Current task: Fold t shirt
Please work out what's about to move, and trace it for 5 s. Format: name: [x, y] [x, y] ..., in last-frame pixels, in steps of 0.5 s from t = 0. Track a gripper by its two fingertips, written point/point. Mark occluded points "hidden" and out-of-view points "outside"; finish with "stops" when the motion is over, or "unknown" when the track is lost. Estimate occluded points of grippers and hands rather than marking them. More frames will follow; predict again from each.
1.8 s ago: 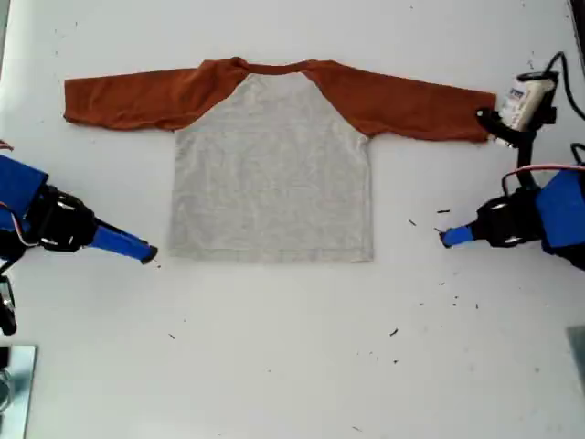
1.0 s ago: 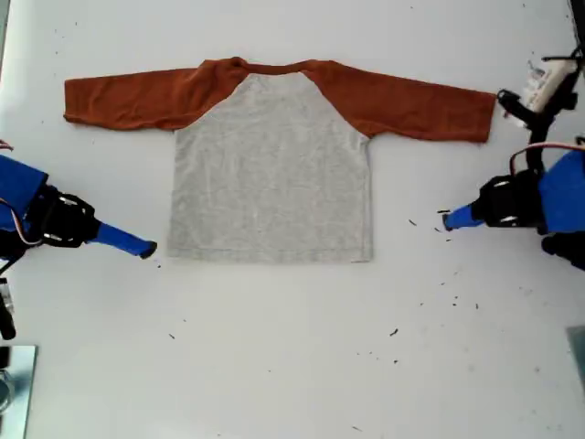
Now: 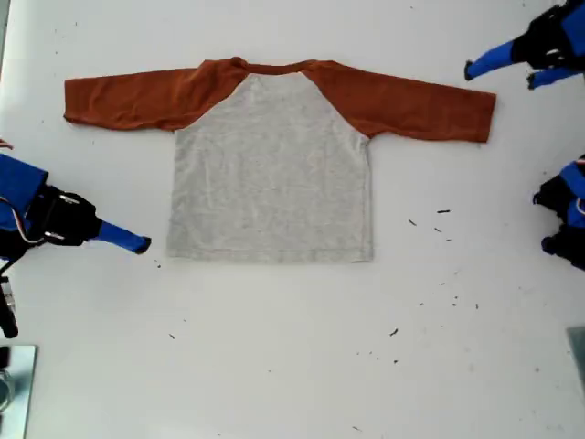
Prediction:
grey shirt with rust sleeves: [275, 153] [282, 152] [291, 149] [275, 155] [270, 160] [270, 160] stops
robot's left gripper: [144, 249]/[144, 249] [144, 247]/[144, 247] [145, 246]/[145, 246] [145, 246]/[145, 246] [146, 243]/[146, 243] [149, 236]/[149, 236] [135, 235]/[135, 235] [136, 188]/[154, 181] [81, 84]/[103, 62] [88, 122]/[105, 102] [104, 76]/[105, 76]
robot's right gripper: [534, 71]/[483, 65] [500, 111]/[465, 109] [503, 64]/[498, 64] [406, 70]/[402, 70] [277, 142]/[251, 153] [429, 176]/[426, 176] [450, 199]/[446, 199] [448, 192]/[445, 192] stops

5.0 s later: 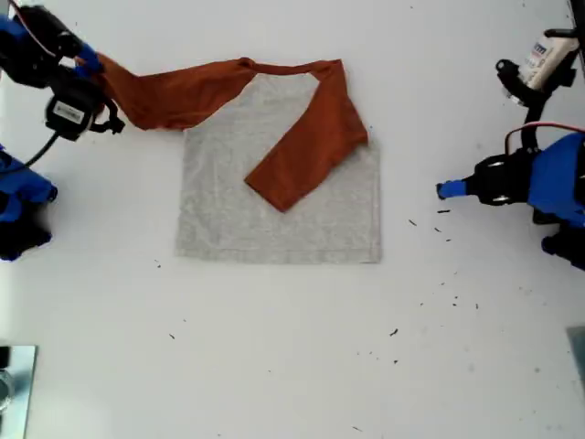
grey shirt with rust sleeves: [265, 159] [273, 164] [281, 168] [281, 168] [281, 168] [282, 168] [281, 172] [279, 177] [281, 183] [282, 187] [283, 187]
robot's left gripper: [104, 76]/[105, 76] [248, 96]/[250, 95] [239, 134]/[247, 135] [153, 200]/[153, 200] [163, 230]/[187, 232] [175, 236]/[197, 238] [199, 238]/[199, 238] [184, 242]/[184, 242] [189, 249]/[189, 249] [178, 251]/[200, 256] [218, 287]/[240, 294]
robot's right gripper: [448, 192]/[445, 193] [448, 192]/[445, 193] [448, 192]/[445, 192] [450, 191]/[447, 191] [423, 194]/[379, 202] [377, 224]/[340, 234] [361, 230]/[356, 231] [364, 231]/[360, 232] [360, 233]/[356, 234] [368, 234]/[364, 235] [368, 232]/[364, 233]

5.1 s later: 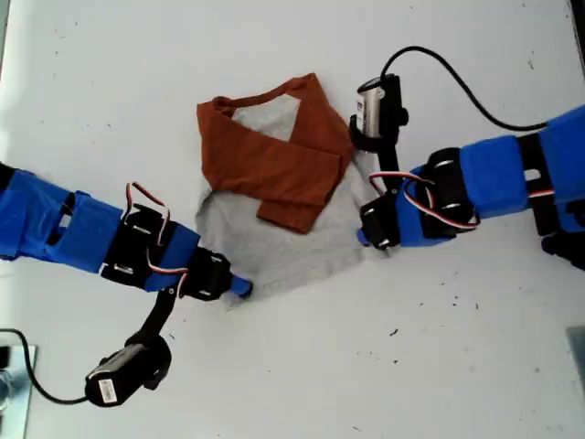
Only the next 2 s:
grey shirt with rust sleeves: [283, 187] [283, 192] [279, 193] [271, 139] [268, 115]
robot's left gripper: [221, 289]/[238, 295] [220, 272]/[220, 272] [217, 289]/[217, 289] [149, 79]/[173, 59] [158, 171]/[160, 171]
robot's right gripper: [368, 232]/[364, 233] [365, 234]/[361, 236] [355, 237]/[351, 238] [404, 51]/[378, 30] [437, 166]/[426, 162]

